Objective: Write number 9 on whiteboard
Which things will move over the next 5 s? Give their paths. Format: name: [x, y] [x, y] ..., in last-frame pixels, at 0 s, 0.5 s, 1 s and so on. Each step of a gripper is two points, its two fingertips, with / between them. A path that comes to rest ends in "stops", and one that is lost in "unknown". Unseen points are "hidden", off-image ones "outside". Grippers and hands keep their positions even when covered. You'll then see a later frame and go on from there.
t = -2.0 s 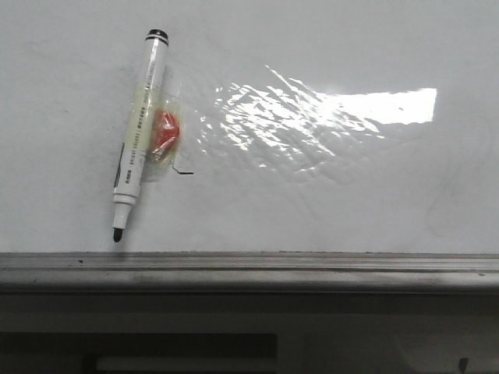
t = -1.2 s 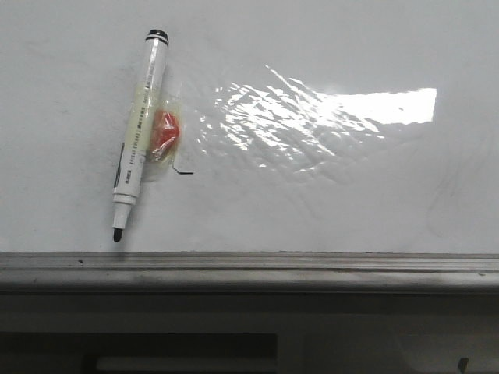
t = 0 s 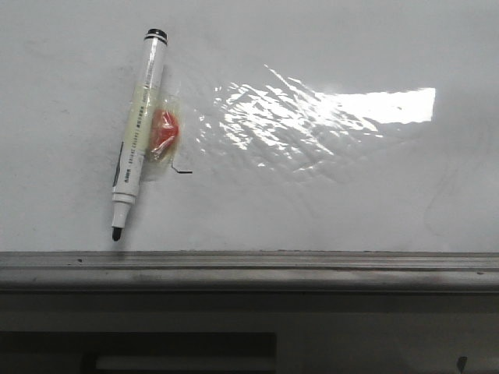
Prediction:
white marker with taped red magnet: [143, 134] [143, 134] [158, 122] [157, 85] [151, 68] [151, 61] [148, 55] [147, 64] [150, 67] [150, 83] hidden
left gripper: outside [84, 131]/[39, 153] [140, 156]/[102, 164] [145, 170]/[129, 145] [130, 168]/[122, 131] [131, 161]/[122, 124] [129, 160]/[121, 123] [127, 164]/[120, 127] [128, 165]/[120, 128] [124, 174]/[116, 136] outside
right gripper: outside outside outside outside [259, 6]/[285, 0] [151, 80]/[197, 72] [90, 82]/[160, 68] [61, 57]/[142, 39] [86, 84]/[149, 57] [105, 95]/[156, 70] outside

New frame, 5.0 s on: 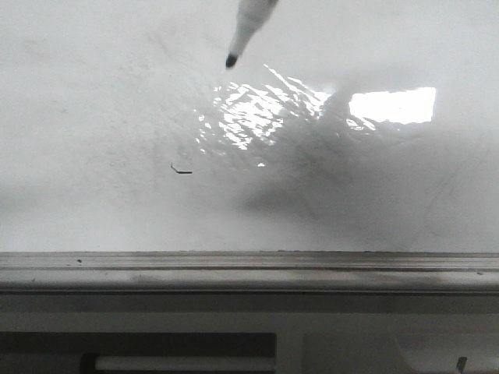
white marker with taped red magnet: hidden hidden [377, 6] [373, 37] [378, 14] [417, 121] hidden [222, 62] [222, 59] [192, 98] [173, 81]
left gripper: outside outside outside outside outside outside outside [203, 176]/[193, 127] [230, 189]/[221, 144] [191, 232]/[181, 189] [191, 160]/[164, 153]
right gripper: outside outside [352, 11]/[370, 8] [349, 51]/[367, 46] [355, 26]/[373, 22] [388, 140]/[405, 134] outside [182, 79]/[225, 60] [173, 73]/[221, 54] outside outside

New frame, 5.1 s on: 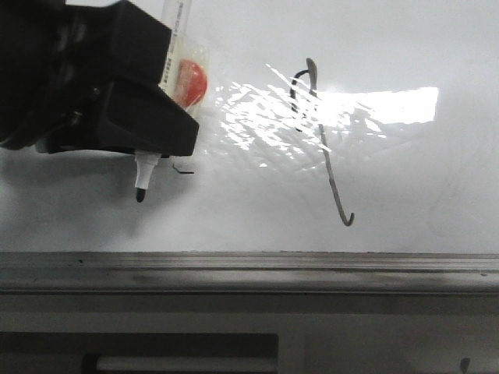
white marker with taped red magnet: [170, 74] [170, 88] [169, 102] [170, 108] [170, 108] [170, 108] [174, 108] [174, 108] [173, 108] [171, 108] [161, 108]
left gripper: [194, 139]/[162, 142] [207, 127]/[161, 136] [219, 115]/[160, 129] [30, 12]/[0, 39] outside outside outside outside outside outside outside

